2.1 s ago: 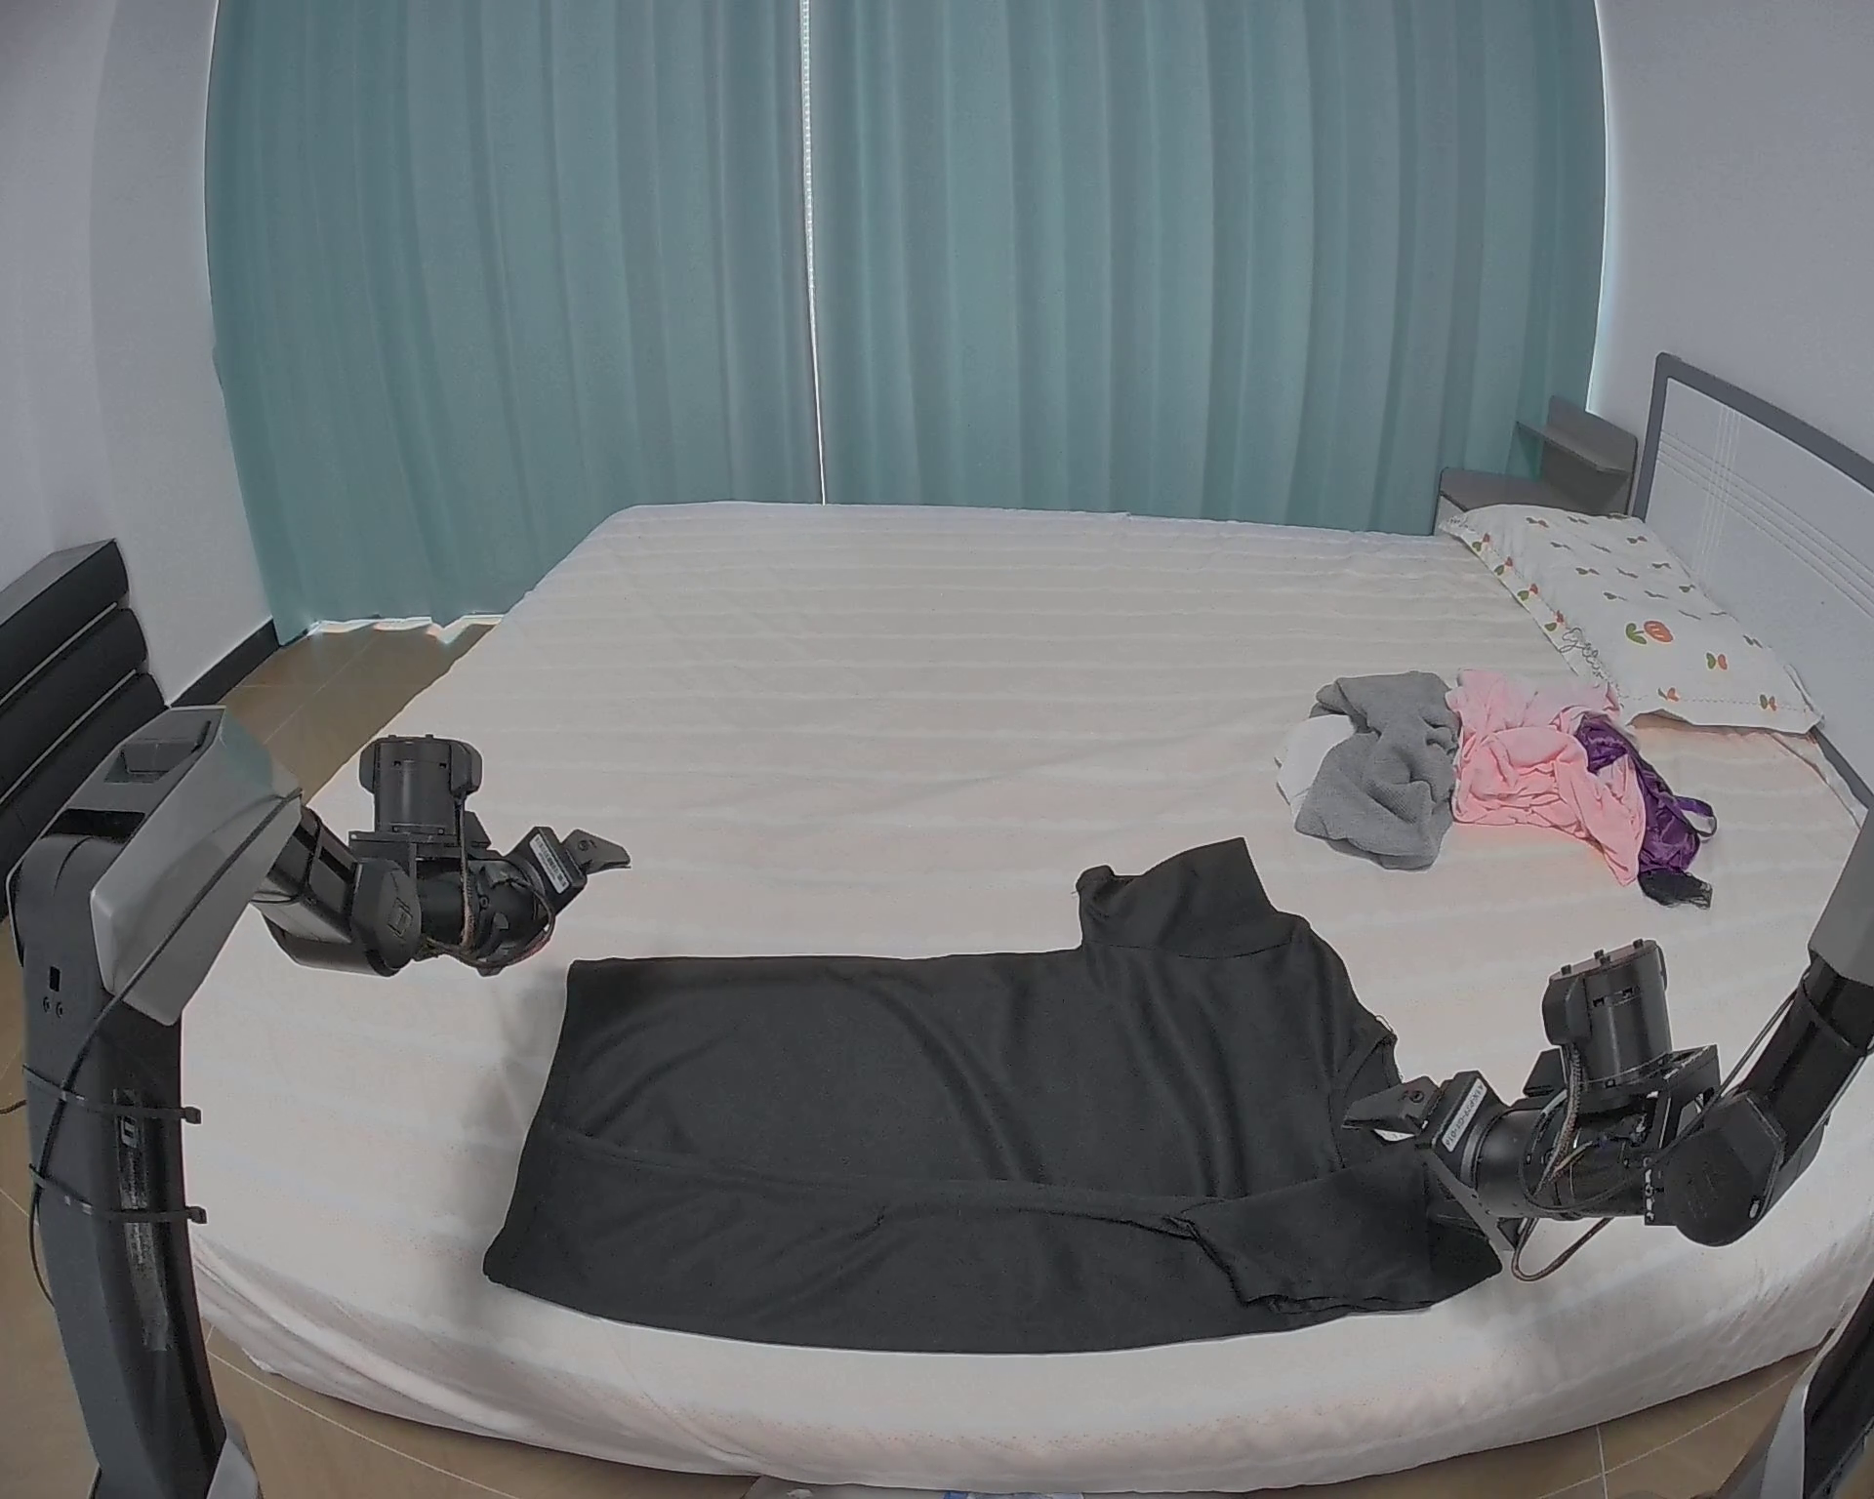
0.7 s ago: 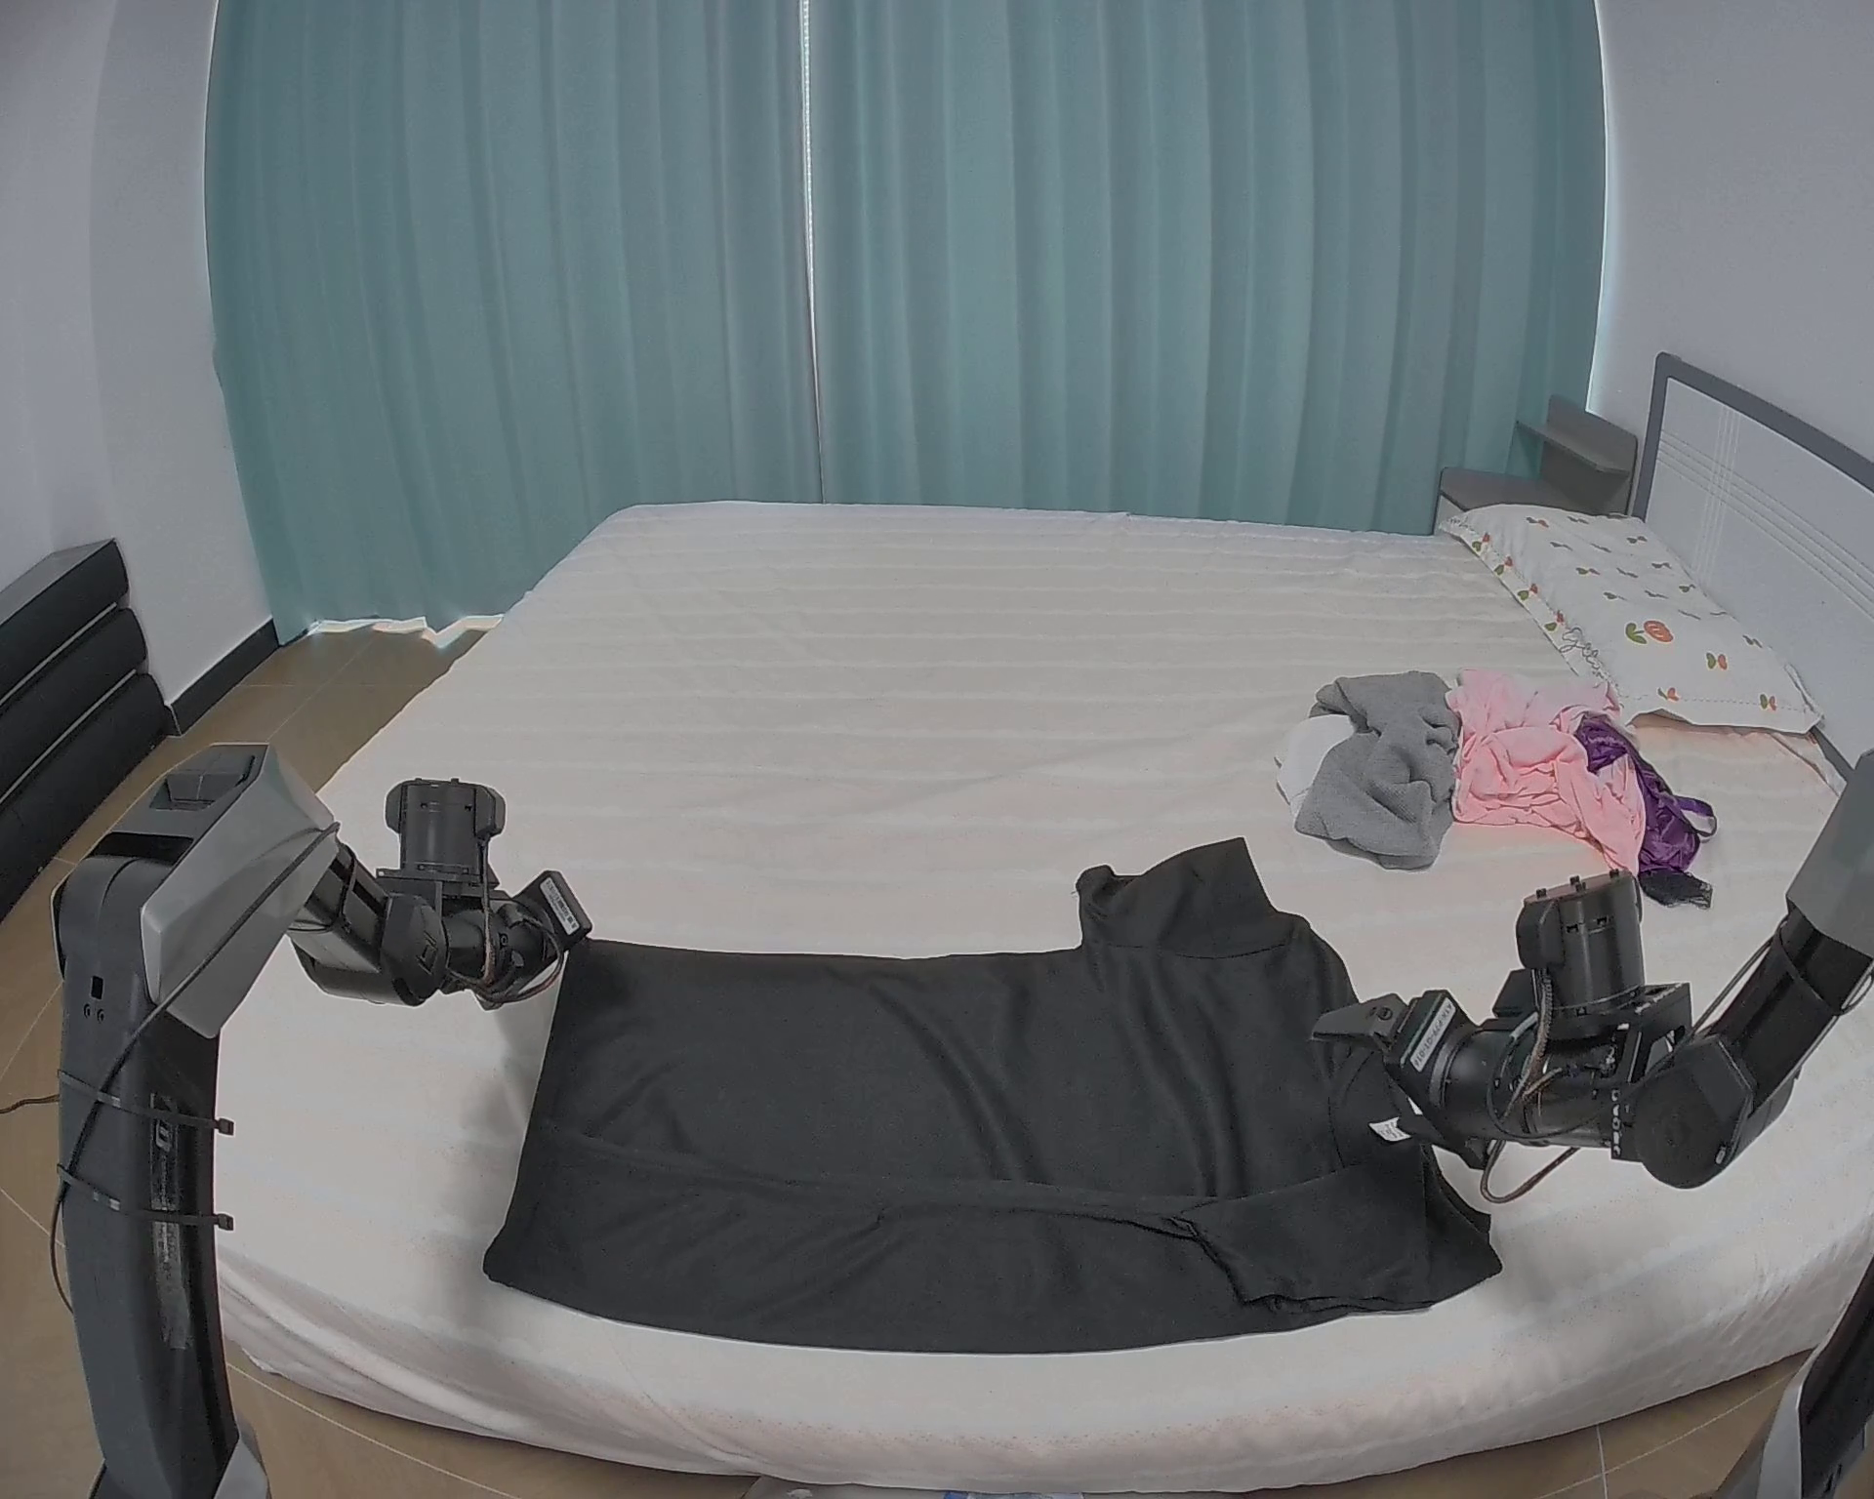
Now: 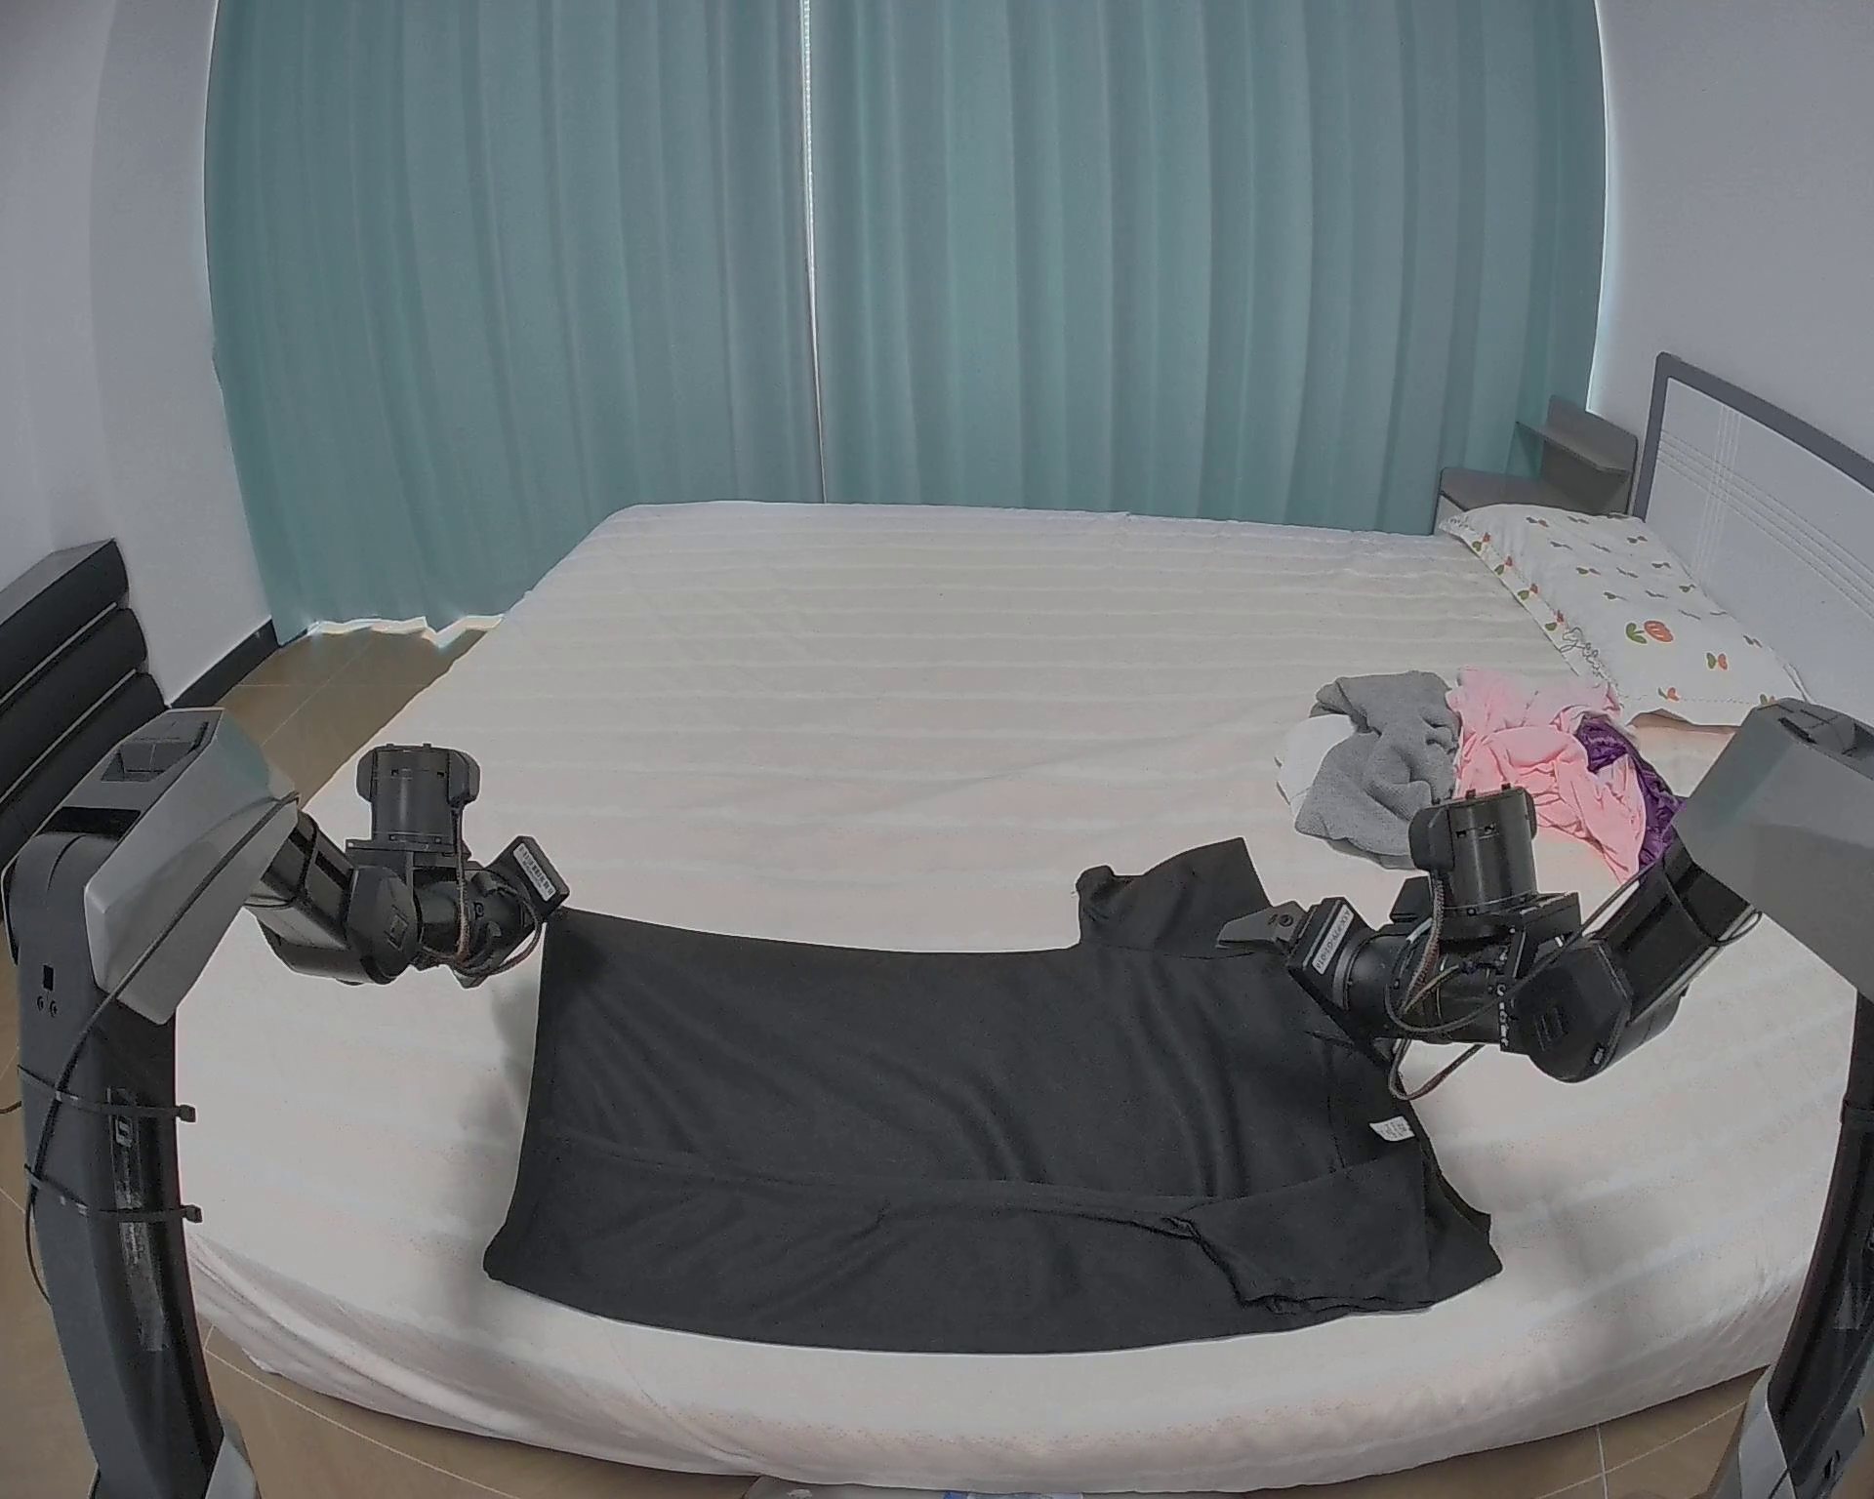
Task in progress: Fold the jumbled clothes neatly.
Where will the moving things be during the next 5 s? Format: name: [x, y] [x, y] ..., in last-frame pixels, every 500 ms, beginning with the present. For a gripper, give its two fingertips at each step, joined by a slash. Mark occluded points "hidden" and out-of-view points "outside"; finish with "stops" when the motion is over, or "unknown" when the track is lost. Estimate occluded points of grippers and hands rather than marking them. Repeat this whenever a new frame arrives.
robot's right gripper: [1230, 941]/[1312, 1025] [1216, 904]/[1294, 987] [1212, 869]/[1296, 937] [1239, 870]/[1324, 933] [1253, 873]/[1336, 933] [1294, 912]/[1305, 920] [1320, 923]/[1324, 927] [1357, 867]/[1360, 871] [1367, 865]/[1371, 869] [1381, 871]/[1385, 875] [1395, 919]/[1398, 924]

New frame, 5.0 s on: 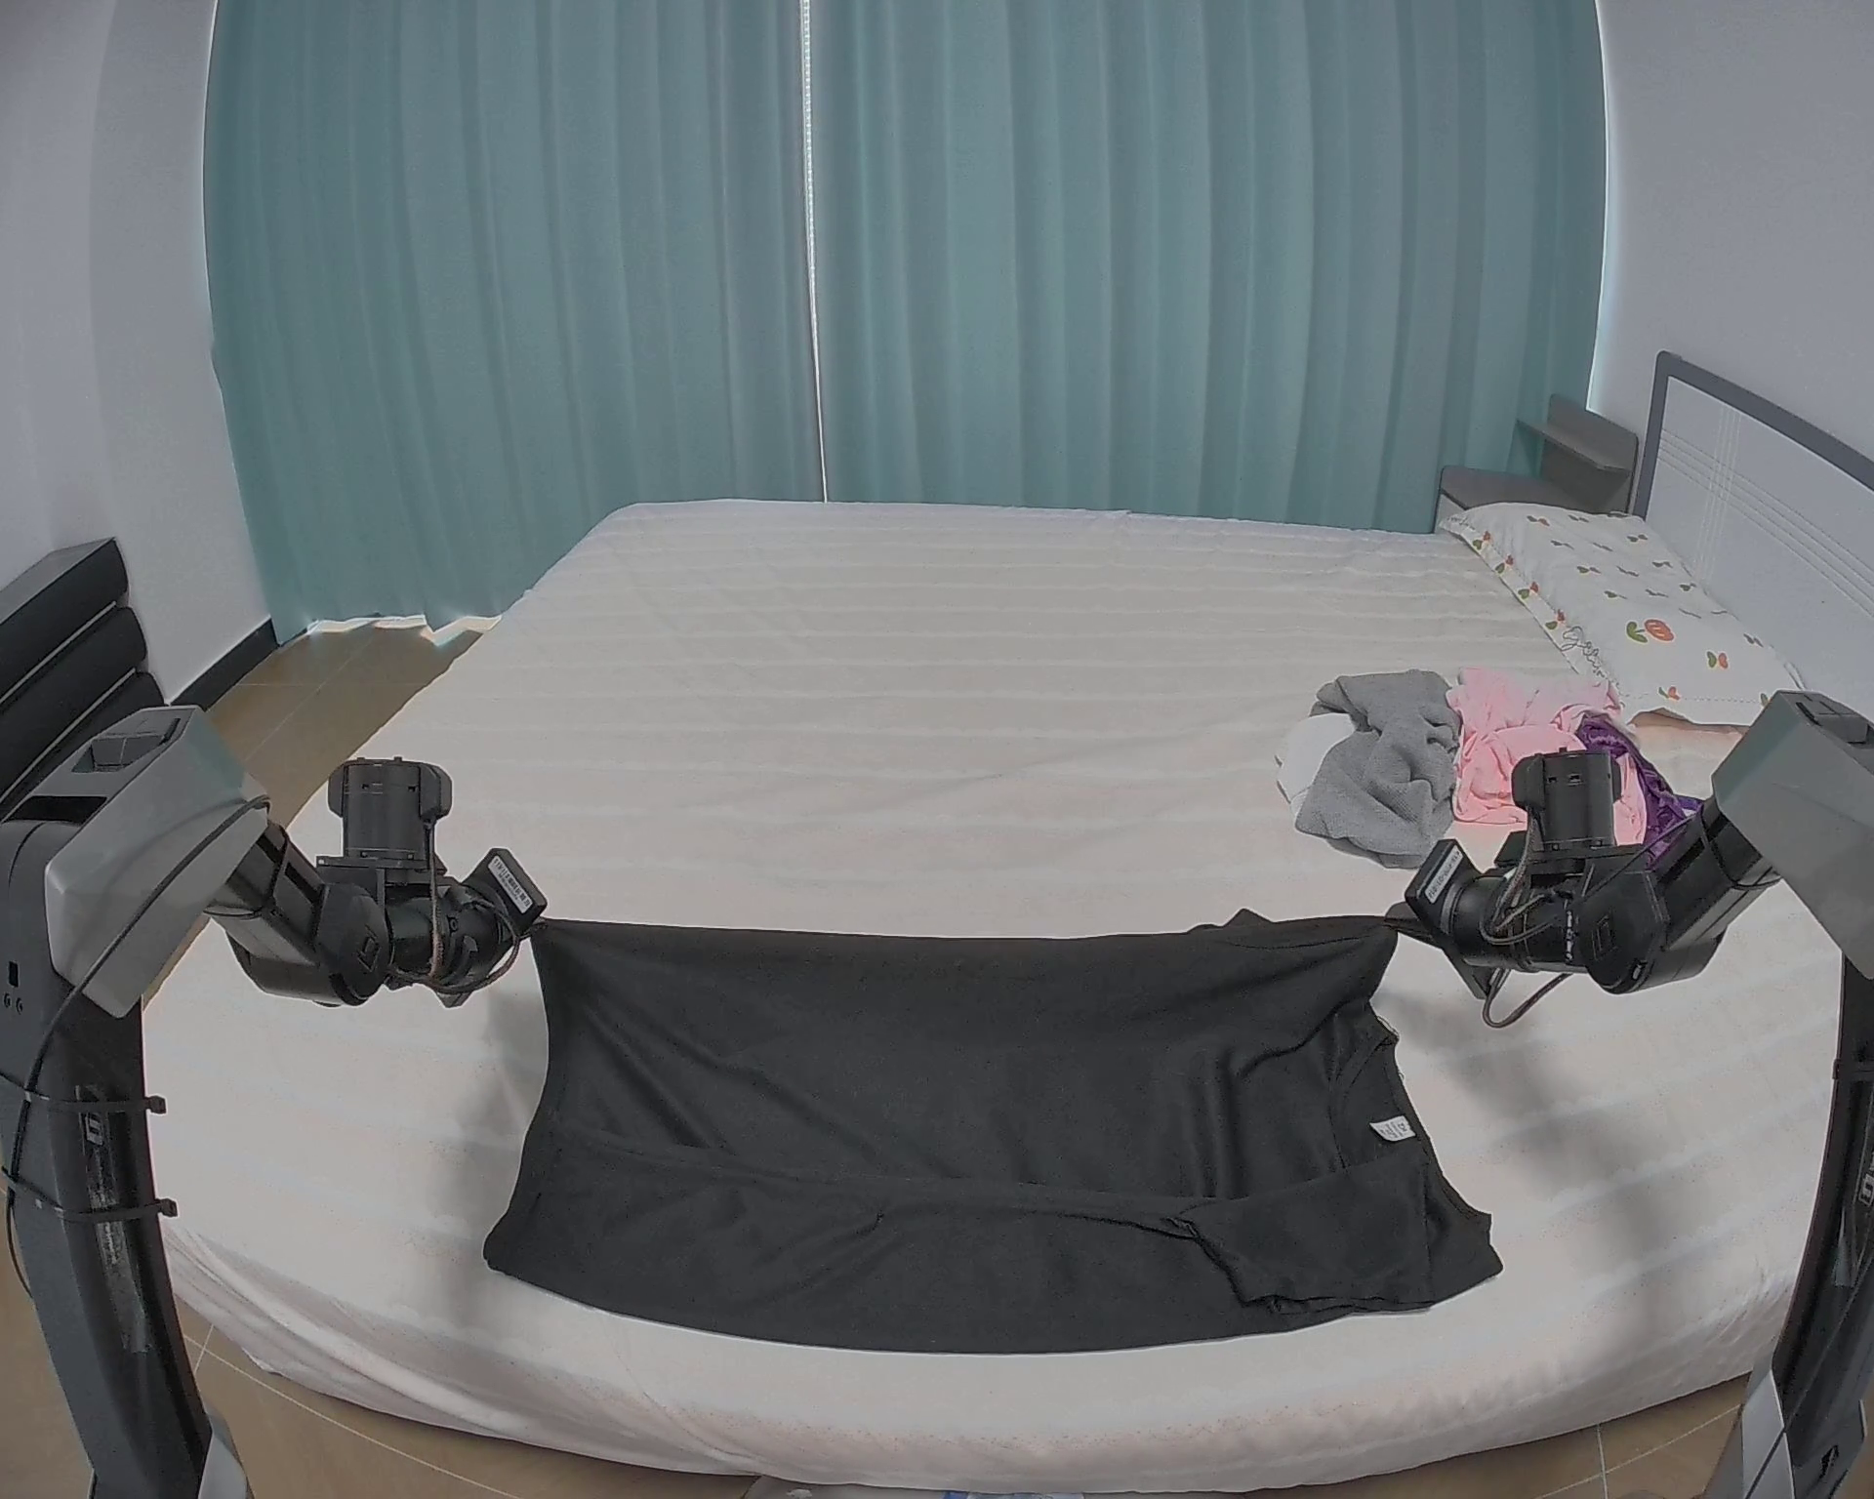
black shirt: [984, 1127] [987, 1155] [990, 1177] stops
robot's left gripper: [531, 924]/[535, 919] [514, 971]/[519, 967] [511, 1060]/[516, 1056] [490, 1097]/[541, 1060] [483, 1042]/[566, 966] [525, 1036]/[603, 959] [558, 1022]/[569, 1012] [538, 997]/[542, 992] [535, 995]/[538, 990] [537, 1000]/[541, 995] [523, 1028]/[562, 982]
robot's right gripper: [1395, 919]/[1398, 924] [1422, 990]/[1425, 994] [1423, 1088]/[1427, 1091] [1411, 1115]/[1427, 1126] [1383, 1014]/[1455, 1083] [1378, 983]/[1439, 1068] [1374, 997]/[1435, 1080] [1377, 990]/[1441, 1071] [1363, 1004]/[1421, 1061] [1407, 1020]/[1411, 1024] [1405, 1019]/[1419, 1034]

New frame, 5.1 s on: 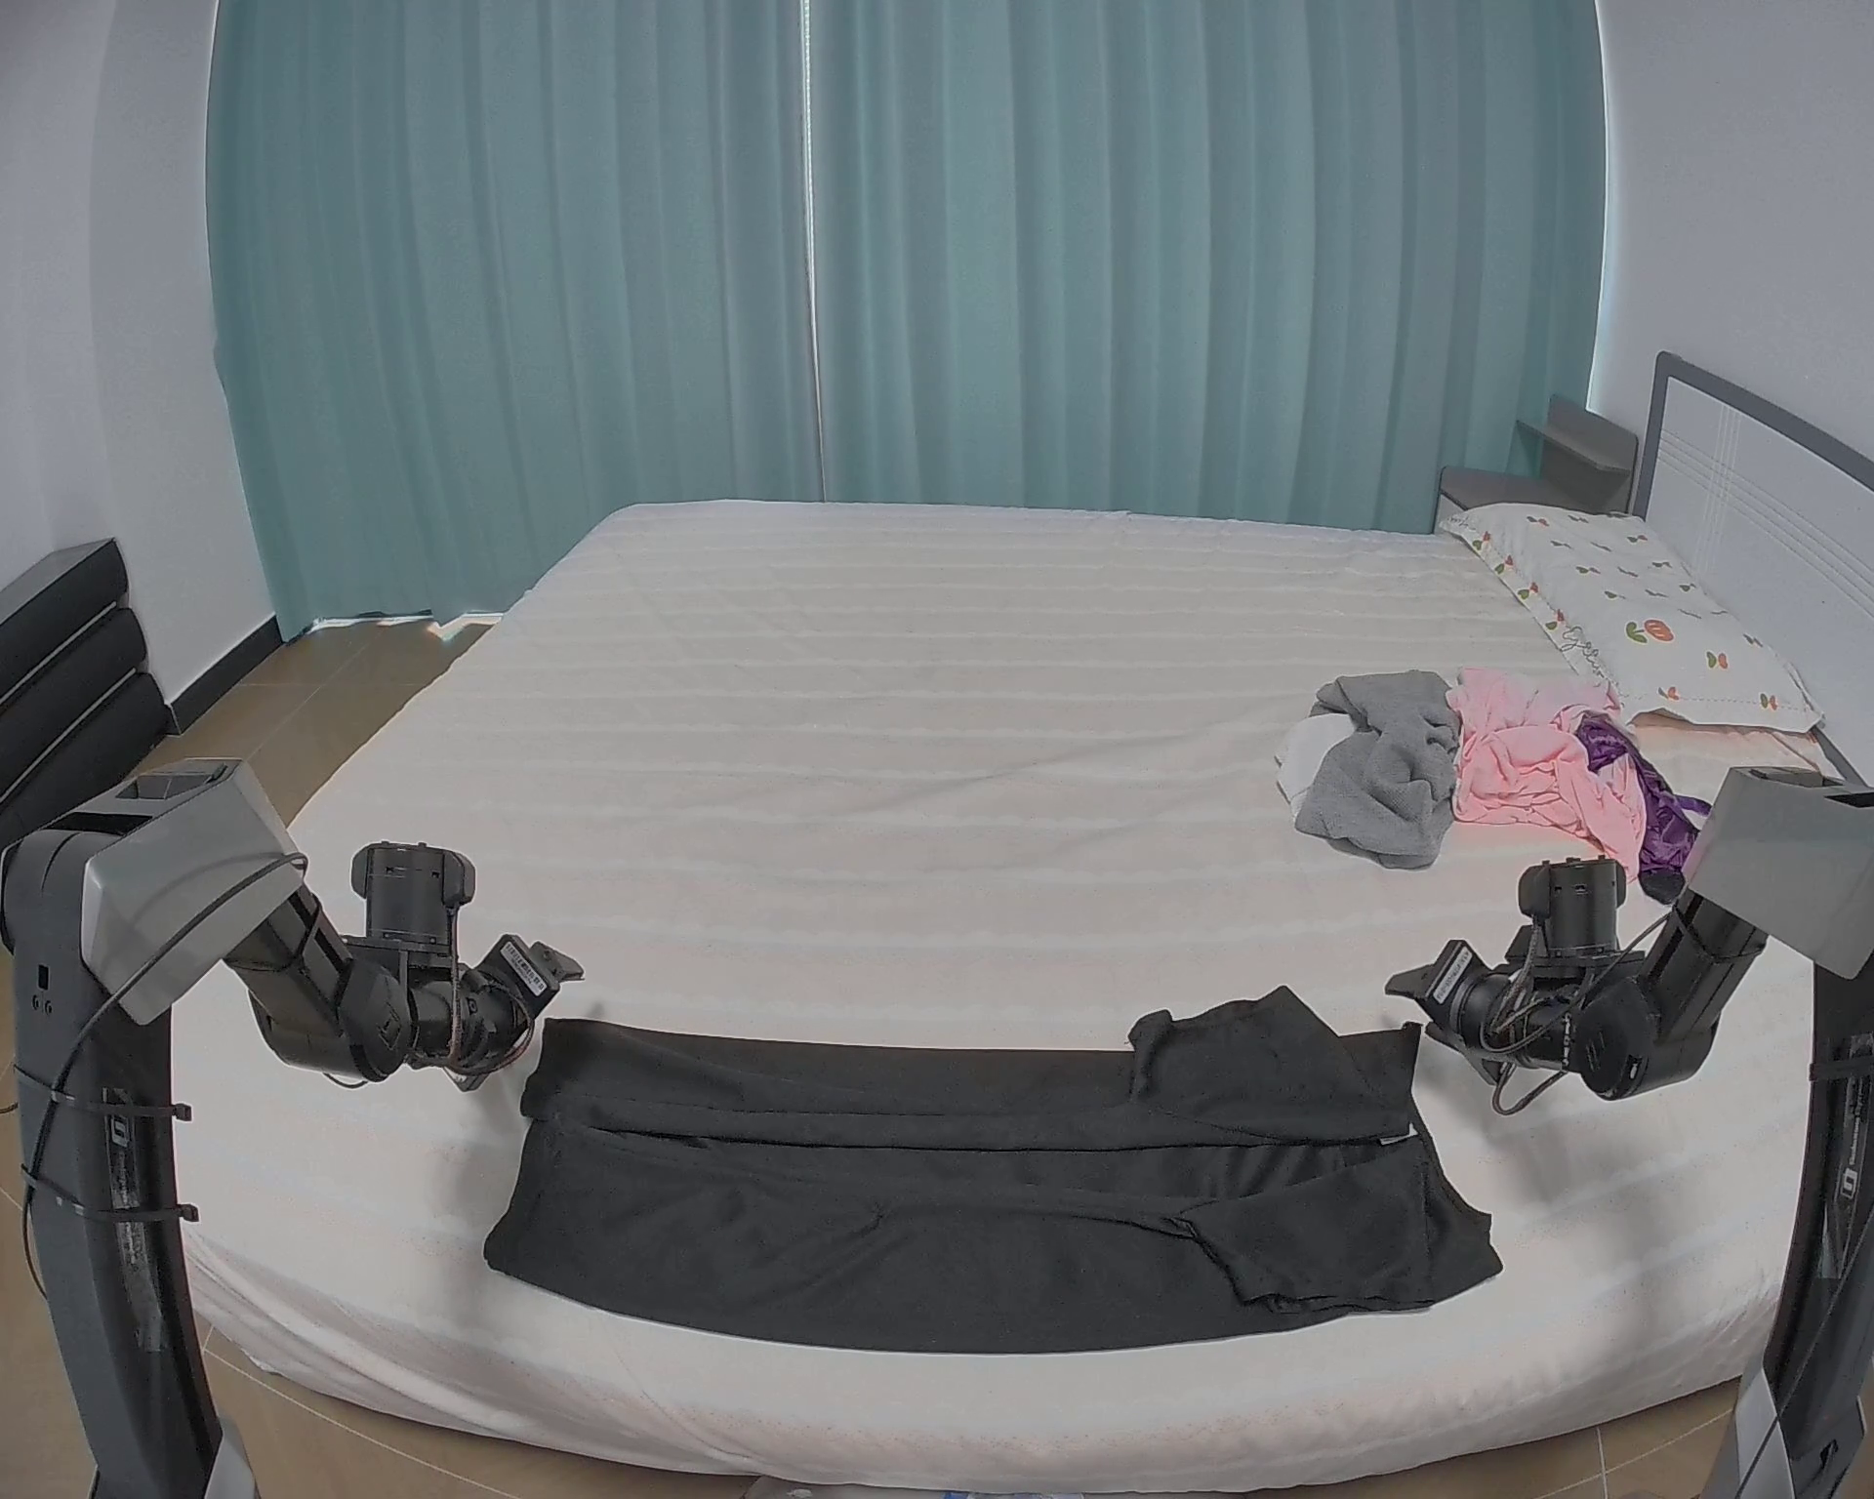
robot's left gripper: [511, 1044]/[574, 971] [496, 1043]/[563, 953] [494, 1049]/[561, 959] [495, 1052]/[563, 963] [493, 1044]/[560, 955] [504, 1079]/[583, 994] [511, 1113]/[595, 1032] [556, 1089]/[562, 1084] [536, 1060]/[541, 1056] [512, 1043]/[517, 1039] [512, 1041]/[517, 1037]
robot's right gripper: [1395, 989]/[1432, 1029] [1353, 960]/[1421, 1027] [1309, 1014]/[1379, 1070] [1297, 1042]/[1372, 1082] [1357, 1073]/[1361, 1076] [1397, 1098]/[1401, 1100] [1402, 1123]/[1406, 1125] [1377, 1116]/[1427, 1142] [1379, 1076]/[1459, 1140] [1352, 1083]/[1432, 1165] [1336, 1078]/[1412, 1172]

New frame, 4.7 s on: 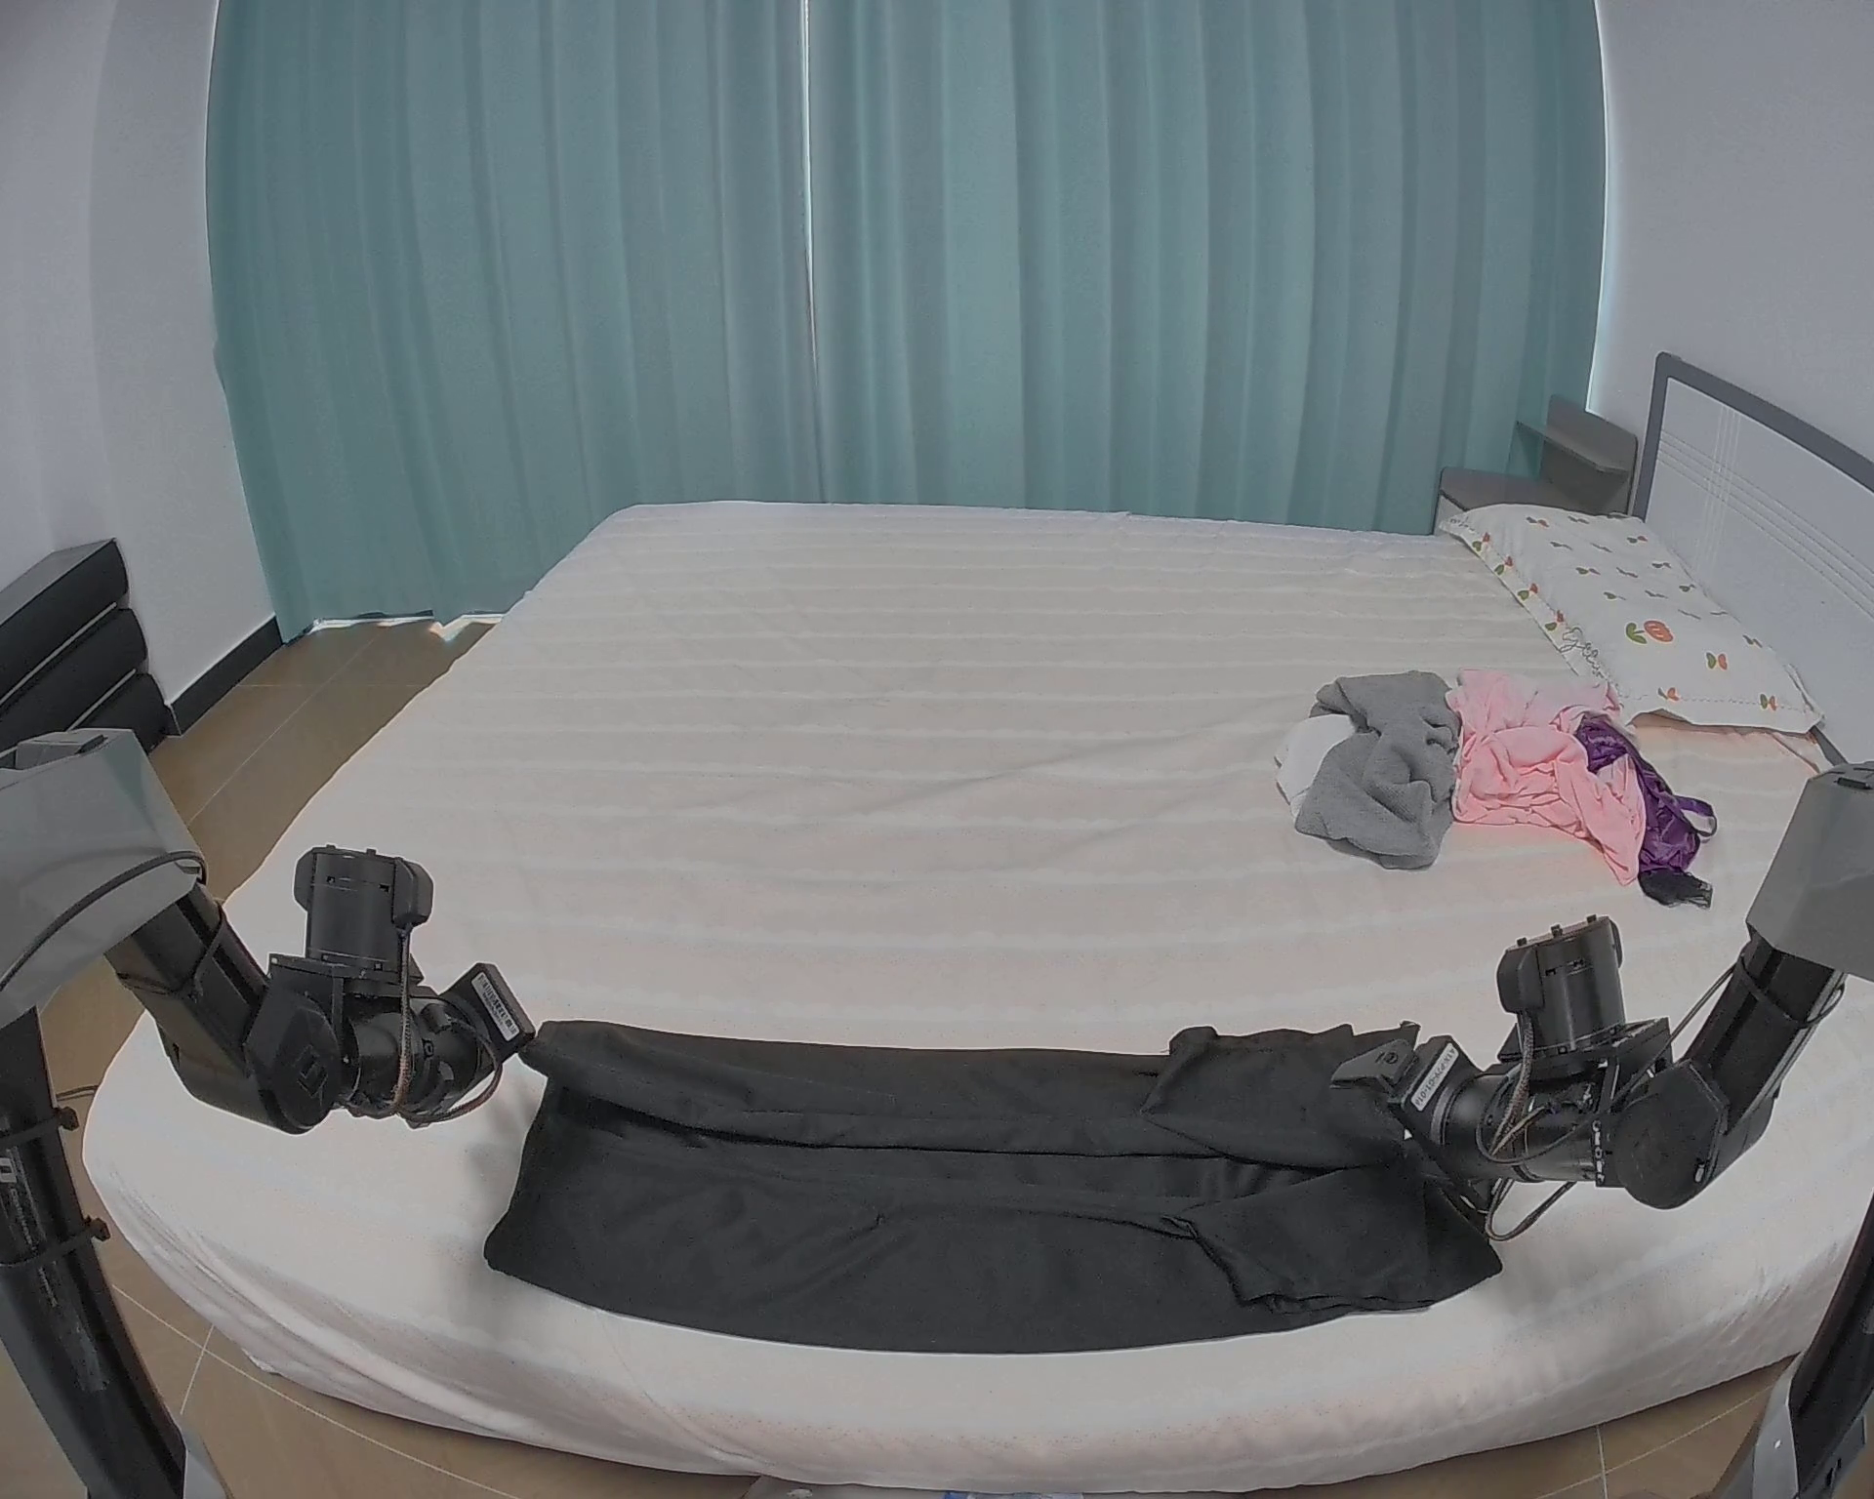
robot's left gripper: [512, 1043]/[517, 1039] [511, 1040]/[516, 1036] [510, 1038]/[515, 1033] [511, 1039]/[516, 1035] [511, 1038]/[516, 1034] [510, 1035]/[515, 1031] [505, 930]/[510, 925] [506, 898]/[510, 893] [548, 984]/[629, 913] [575, 1003]/[650, 946] [573, 954]/[578, 951]
robot's right gripper: [1343, 1081]/[1423, 1169] [1330, 1073]/[1406, 1168] [1362, 1134]/[1366, 1139] [1360, 1117]/[1382, 1143] [1342, 1061]/[1400, 1136] [1385, 1093]/[1390, 1098] [1408, 949]/[1411, 955] [1398, 887]/[1401, 893] [1389, 920]/[1393, 926] stops

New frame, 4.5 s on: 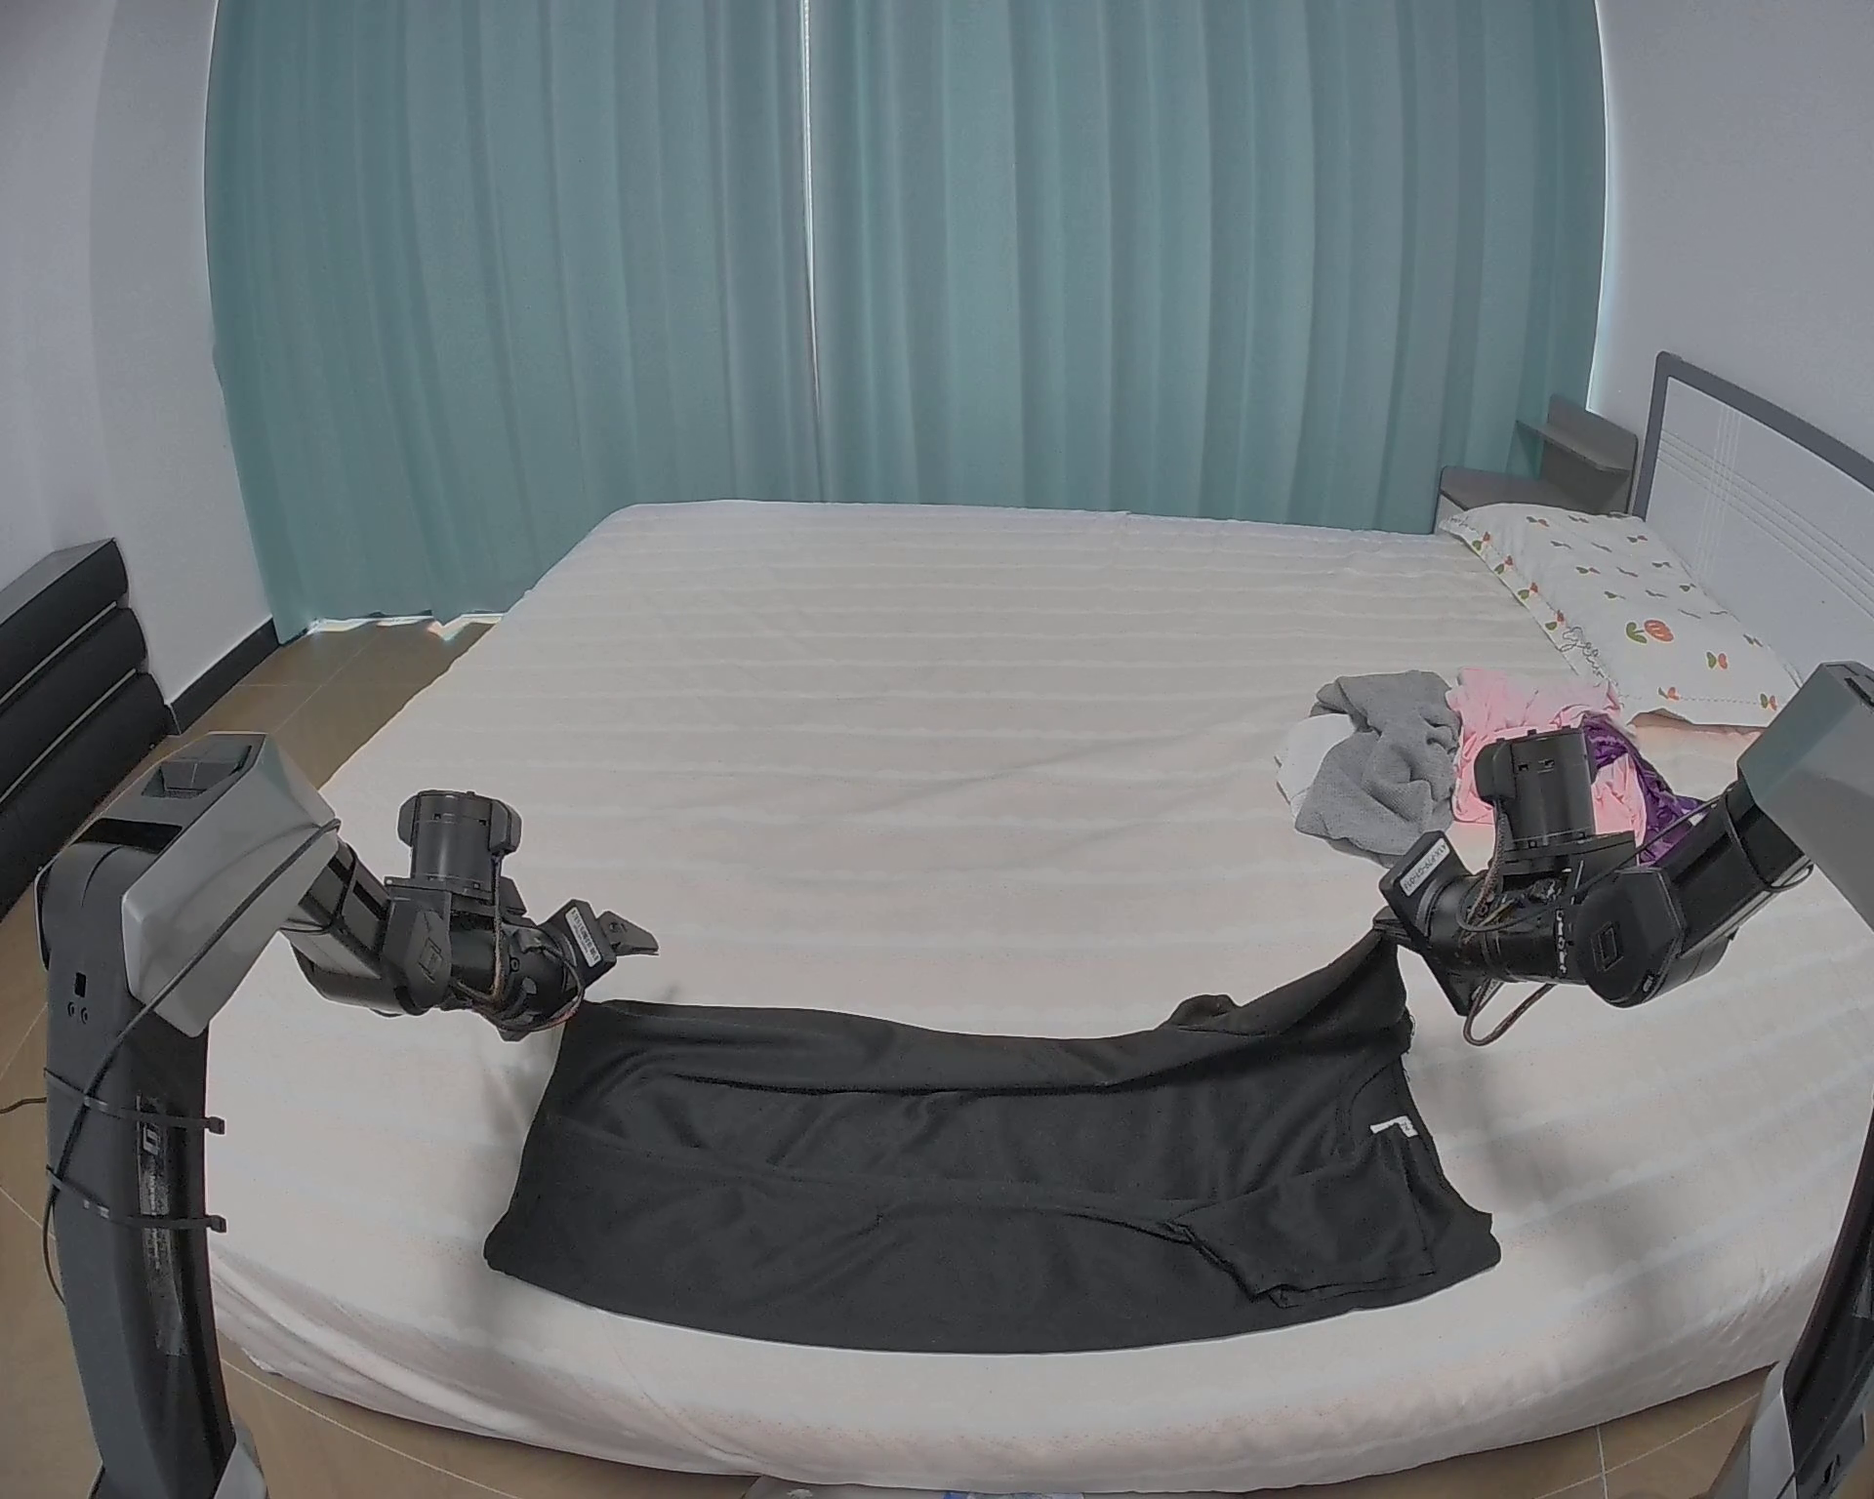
robot's left gripper: [575, 1003]/[650, 946] [573, 954]/[578, 951] [552, 948]/[564, 937] [589, 1012]/[657, 949] [580, 964]/[584, 960] [536, 941]/[540, 937] [527, 964]/[532, 960] [515, 1047]/[520, 1043] [484, 1106]/[553, 1050] [495, 1025]/[579, 955] [565, 1026]/[602, 999]
robot's right gripper: [1381, 925]/[1385, 930] [1390, 925]/[1393, 931] [1393, 926]/[1397, 932] [1392, 936]/[1396, 941] [1394, 931]/[1397, 937] [1396, 891]/[1400, 897] [1402, 923]/[1406, 929] [1416, 1042]/[1419, 1047] [1371, 1055]/[1444, 1131] [1367, 993]/[1439, 1082] [1360, 991]/[1427, 1085]

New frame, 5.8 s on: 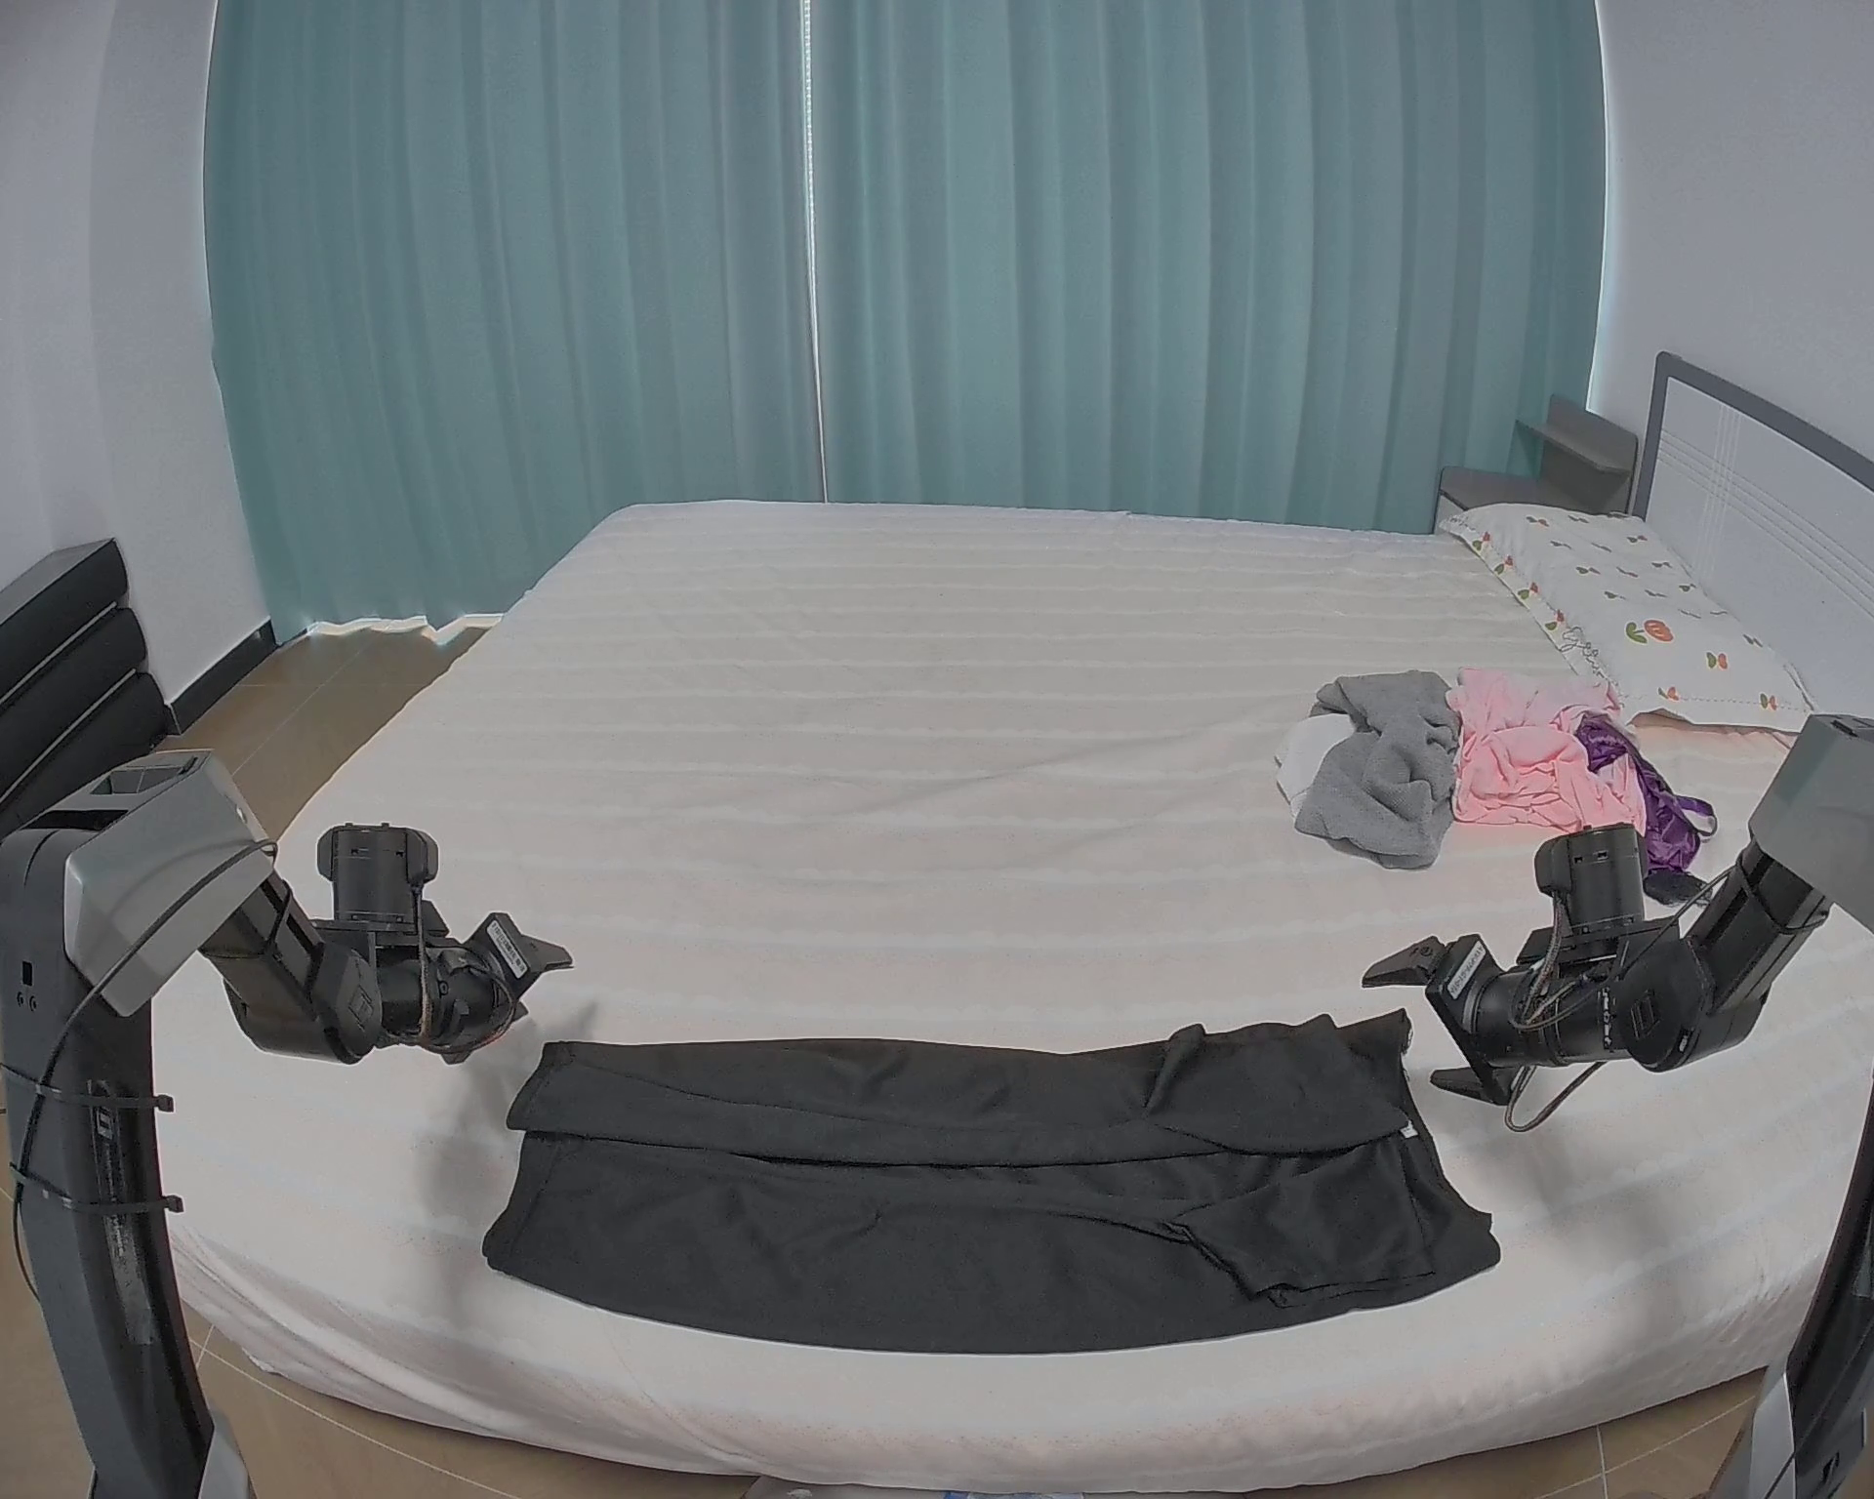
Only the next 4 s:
robot's left gripper: [524, 1004]/[568, 958] [555, 1042]/[633, 979] [564, 1004]/[570, 1000] [561, 1005]/[566, 1001] [561, 1010]/[566, 1005] [566, 1018]/[572, 1014] [547, 1050]/[594, 1011] [525, 1037]/[604, 967] [550, 1042]/[625, 989]
robot's right gripper: [1370, 983]/[1435, 1077] [1368, 983]/[1433, 1077] [1366, 976]/[1431, 1069] [1362, 977]/[1436, 1056] [1384, 1028]/[1395, 1038] [1410, 1005]/[1415, 1011] [1393, 989]/[1436, 1035] [1395, 941]/[1467, 1025] [1393, 945]/[1466, 1029]

